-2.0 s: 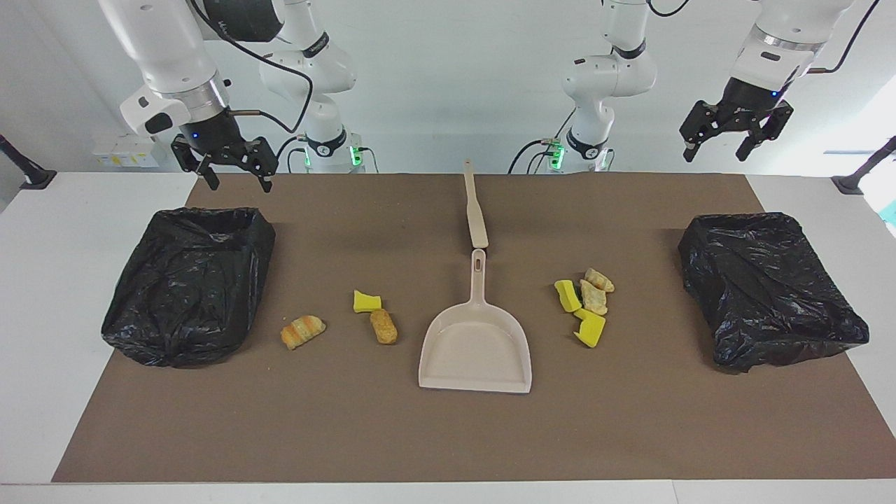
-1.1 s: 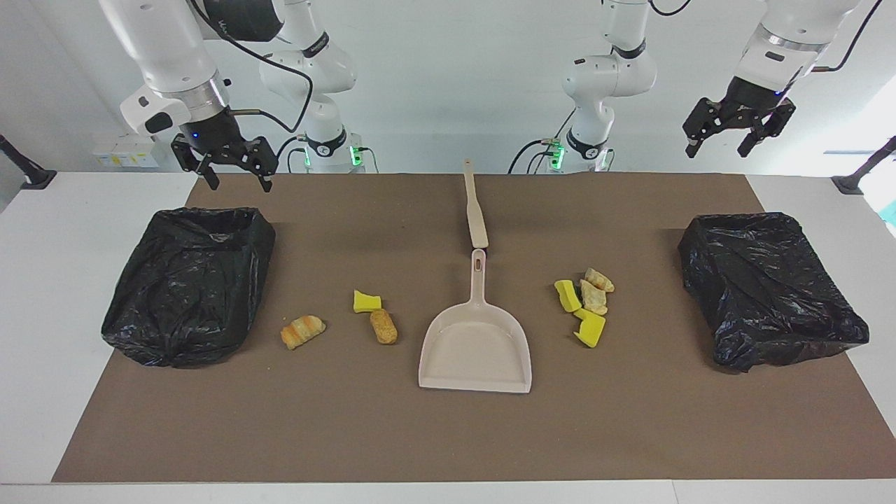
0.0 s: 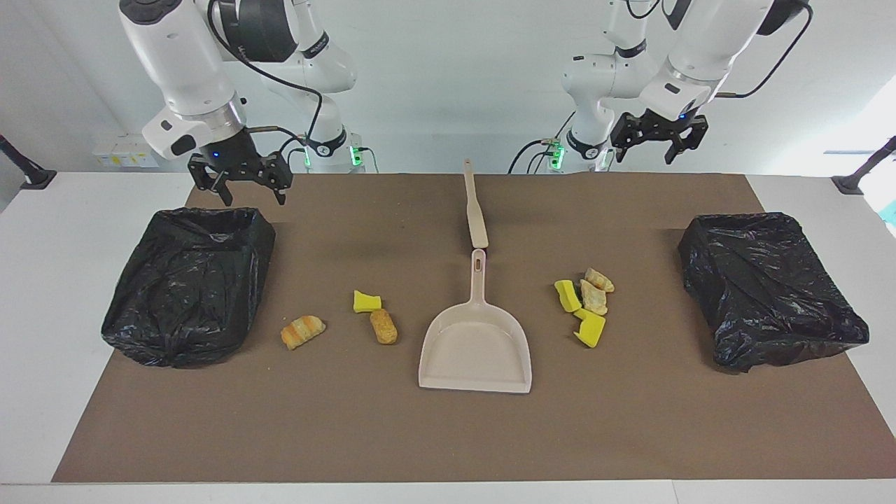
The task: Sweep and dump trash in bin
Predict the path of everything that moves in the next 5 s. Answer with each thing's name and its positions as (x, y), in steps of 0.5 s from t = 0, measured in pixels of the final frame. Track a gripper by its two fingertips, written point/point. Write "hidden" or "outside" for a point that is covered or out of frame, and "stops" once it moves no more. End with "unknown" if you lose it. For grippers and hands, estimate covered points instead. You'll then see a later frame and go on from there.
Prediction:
beige dustpan: (476, 340) (476, 340) (476, 340) (476, 340) (476, 340) (476, 340) (476, 340) (477, 340) (480, 337) (469, 326) (462, 308)
beige hand brush: (475, 213) (475, 213) (475, 213) (475, 213) (475, 213) hidden (500, 210) (537, 208) (596, 218) (644, 244) (649, 258)
robot's left gripper: (623, 159)/(668, 160) (550, 173)/(592, 171) (492, 176)/(530, 173) (463, 187)/(496, 186) (456, 191)/(489, 191) (469, 193)/(478, 193) (480, 190)/(489, 190) (528, 180)/(538, 180) (590, 183)/(600, 183) (632, 219)/(642, 217) (627, 232)/(637, 229)
robot's right gripper: (230, 202)/(279, 201) (287, 234)/(334, 231) (360, 258)/(404, 258) (414, 266)/(455, 269) (448, 271)/(487, 274) (464, 278)/(497, 278) (464, 280)/(492, 281) (471, 282)/(484, 282) (470, 282)/(483, 280) (432, 272)/(445, 267) (413, 268)/(422, 259)

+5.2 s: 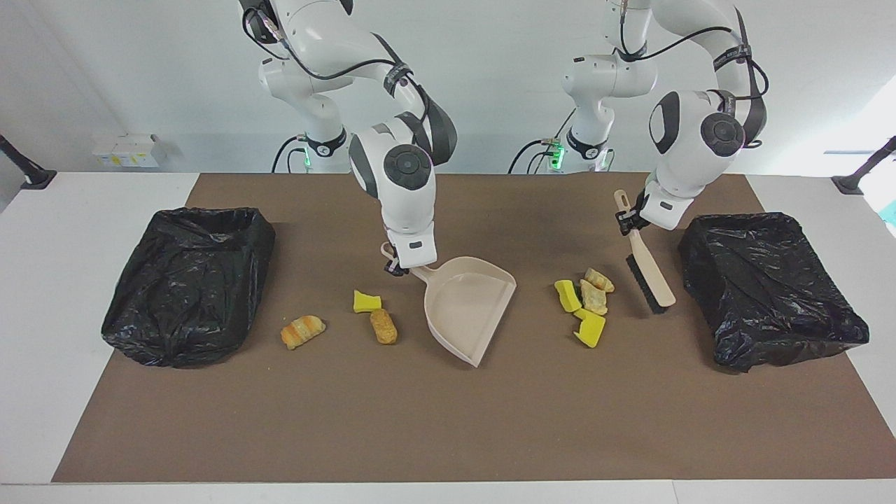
beige dustpan: (461, 301) (455, 286) (461, 283) (457, 279) (457, 277) (460, 276) (461, 276) (461, 276) (460, 276) (457, 276) (452, 275)
beige hand brush: (645, 260) (625, 265) (601, 273) (554, 269) (529, 262) (537, 256) (585, 262) (596, 269) (555, 268) (514, 259) (509, 257)
yellow and green sponge piece: (567, 294) (567, 294) (566, 294) (525, 289) (490, 286) (468, 287) (463, 287) (463, 287) (462, 287) (461, 286) (454, 284)
notched yellow sponge piece: (589, 328) (589, 328) (586, 329) (549, 334) (533, 333) stops
pale bread piece: (594, 297) (594, 297) (588, 296) (542, 295) (513, 291) (506, 287) (504, 286) (504, 286) (503, 286) (496, 280) (479, 276)
pale bread piece: (599, 280) (599, 280) (591, 281) (581, 288) (581, 292) (579, 289) (578, 289) (577, 290) (541, 298) (506, 297) (485, 296)
robot's left gripper: (625, 233)/(634, 231) (604, 239)/(614, 237) (581, 245)/(590, 244) (540, 244)/(549, 243) (502, 232)/(511, 233) (511, 224)/(521, 224) (586, 238)/(594, 235) (590, 243)/(598, 241) (542, 241)/(551, 240) (500, 232)/(509, 232) (487, 223)/(497, 224)

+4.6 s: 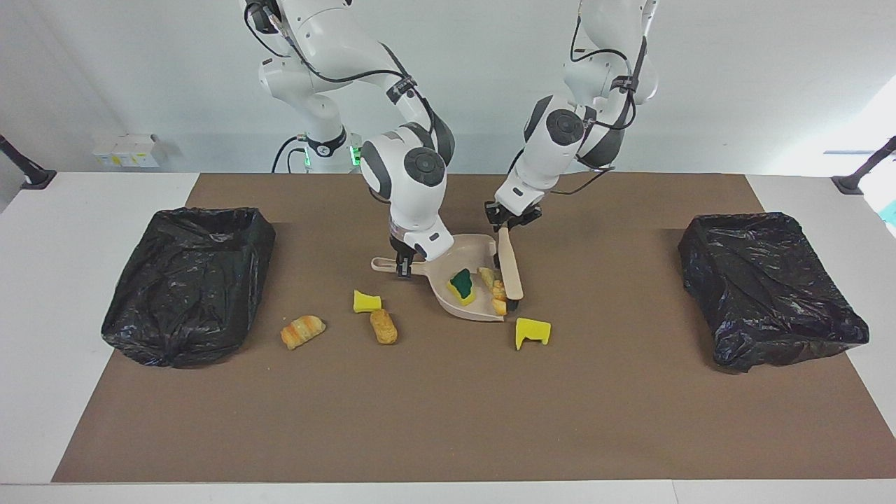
beige dustpan: (456, 276) (450, 274) (446, 273) (444, 272) (444, 272) (446, 272) (450, 274) (453, 277) (453, 277) (447, 279) (424, 280)
beige hand brush: (508, 258) (510, 257) (550, 276) (598, 320) (593, 333) (555, 318) (526, 284) (506, 256) (500, 252) (509, 256) (523, 254)
yellow and green sponge piece: (461, 286) (451, 284) (444, 283) (440, 280) (438, 279) (439, 279) (442, 281) (441, 279) (440, 279) (434, 282) (411, 284)
notched yellow sponge piece: (532, 332) (532, 332) (532, 332) (532, 332) (532, 332) (520, 325) (498, 300) (483, 278) (478, 278) (476, 282) (457, 280)
pale bread piece: (490, 279) (475, 275) (465, 273) (463, 272) (462, 272) (463, 272) (467, 274) (459, 267) (455, 265) (446, 267) (422, 266)
pale bread piece: (498, 297) (480, 295) (468, 294) (464, 292) (461, 291) (463, 291) (466, 293) (463, 289) (460, 287) (455, 288) (435, 288)
robot's left gripper: (495, 230)/(504, 231) (488, 219)/(498, 220) (546, 242)/(556, 245) (616, 287)/(627, 290) (602, 296)/(613, 300) (568, 283)/(578, 288) (536, 253)/(545, 258) (522, 220)/(531, 225) (506, 217)/(515, 221) (507, 222)/(517, 223) (516, 222)/(527, 221)
robot's right gripper: (400, 276)/(401, 265) (393, 274)/(393, 263) (391, 273)/(391, 262) (388, 262)/(390, 252) (388, 257)/(391, 247) (390, 258)/(393, 247) (395, 261)/(398, 251) (399, 265)/(402, 255) (399, 266)/(402, 256) (387, 273)/(389, 263) (368, 277)/(369, 266)

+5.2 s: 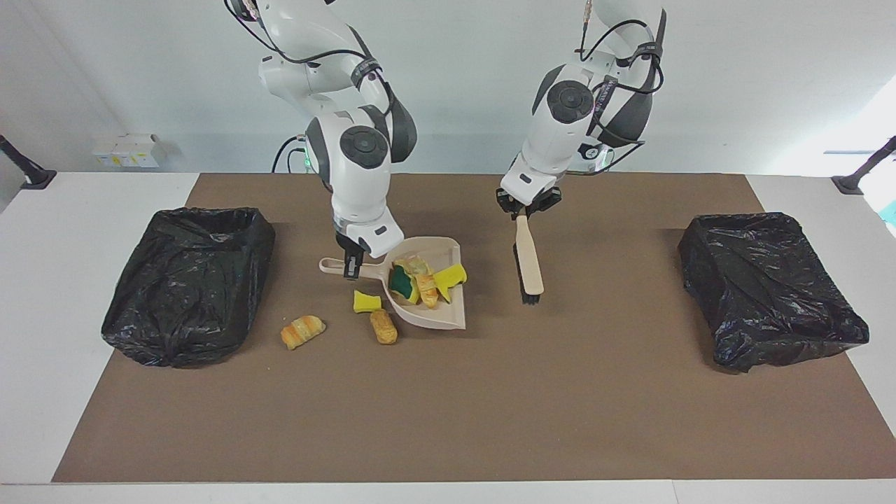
beige dustpan: (414, 280) (341, 283) (252, 273) (170, 258) (150, 241) (126, 228) (106, 217) (130, 220) (128, 222) (183, 230) (254, 241)
beige hand brush: (526, 252) (497, 242) (477, 235) stops
yellow and green sponge piece: (402, 284) (329, 286) (240, 277) (158, 261) (151, 245) (139, 235) (132, 233) (171, 241) (186, 254) (192, 259) (192, 259)
notched yellow sponge piece: (449, 279) (379, 277) (294, 266) (221, 253) (211, 241) (210, 235) (210, 235) (210, 235) (210, 235) hidden hidden
pale bread piece: (413, 266) (341, 266) (256, 258) (176, 242) (203, 237) (228, 239) (228, 239) (228, 239) (228, 239) hidden hidden
pale bread piece: (427, 288) (354, 290) (267, 280) (195, 268) (209, 266) (218, 267) (218, 267) (218, 267) (218, 267) hidden (218, 267)
robot's left gripper: (514, 218)/(524, 217) (485, 212)/(495, 211) (464, 209)/(474, 209) (468, 215)/(477, 214) (459, 216)/(482, 215) (485, 220)/(520, 217) (563, 223)/(600, 221) (622, 215)/(660, 215) (663, 189)/(706, 188) (676, 167)/(722, 167) (677, 160)/(723, 161)
robot's right gripper: (352, 278)/(354, 267) (273, 281)/(276, 269) (179, 272)/(183, 259) (84, 239)/(92, 226) (67, 208)/(75, 196) (44, 183)/(53, 171) (30, 172)/(37, 160) (63, 180)/(69, 167) (41, 173)/(48, 162) (103, 194)/(111, 183) (193, 203)/(203, 193)

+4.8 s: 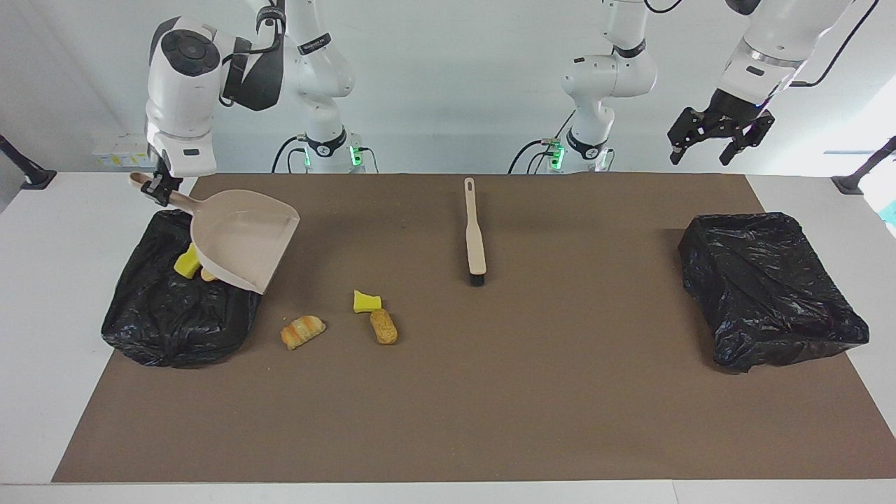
beige dustpan: (237, 235) (278, 248) (327, 260) (392, 275) (452, 301) (474, 330) (478, 344) stops
robot's right gripper: (159, 203)/(168, 193) (232, 203)/(243, 195) (291, 203)/(305, 199) (386, 213)/(399, 211) (449, 237)/(462, 236) (472, 271)/(485, 271) (472, 285)/(486, 285) (458, 286)/(495, 284) (448, 256)/(490, 253) (436, 216)/(475, 214) (446, 211)/(481, 209)

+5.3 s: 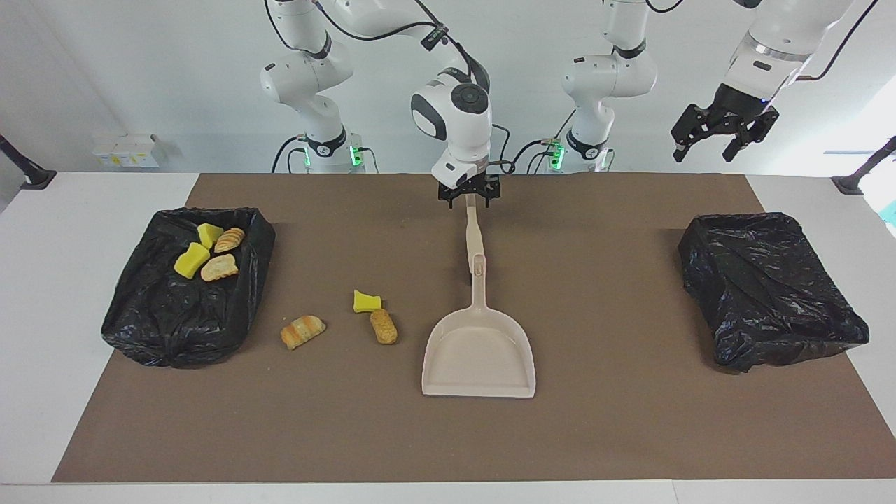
beige dustpan: (479, 346) (479, 346) (479, 346) (479, 346) (479, 346) (479, 346) (479, 346) (479, 346) (479, 346) (496, 339) (520, 323)
beige hand brush: (475, 237) (475, 237) (464, 233) (434, 228) (380, 242) (316, 270) (273, 301) (284, 313) (317, 309) (339, 307) (363, 299)
striped croissant: (302, 330) (302, 330) (302, 330) (302, 330) (302, 330) (303, 330) (305, 330) (313, 327) (339, 313) (357, 305) (380, 297)
small yellow sponge piece: (367, 301) (367, 301) (367, 301) (367, 301) (367, 301) (367, 301) (367, 301) (367, 301) (367, 301) (381, 295) (400, 294)
robot's left gripper: (680, 158)/(726, 157) (680, 158)/(726, 157) (687, 164)/(734, 163) (674, 197)/(721, 196) (613, 236)/(660, 239) (527, 272)/(570, 273) (489, 285)/(529, 285) (470, 283)/(508, 284) (472, 284)/(505, 284) (485, 278)/(499, 279) (527, 255)/(541, 259)
robot's right gripper: (452, 207)/(485, 206) (454, 207)/(477, 207) (463, 207)/(473, 207) (434, 189)/(444, 191) (381, 203)/(391, 204) (313, 229)/(325, 229) (262, 264)/(274, 264) (273, 275)/(284, 274) (305, 273)/(316, 271) (329, 270)/(340, 269) (357, 262)/(368, 261)

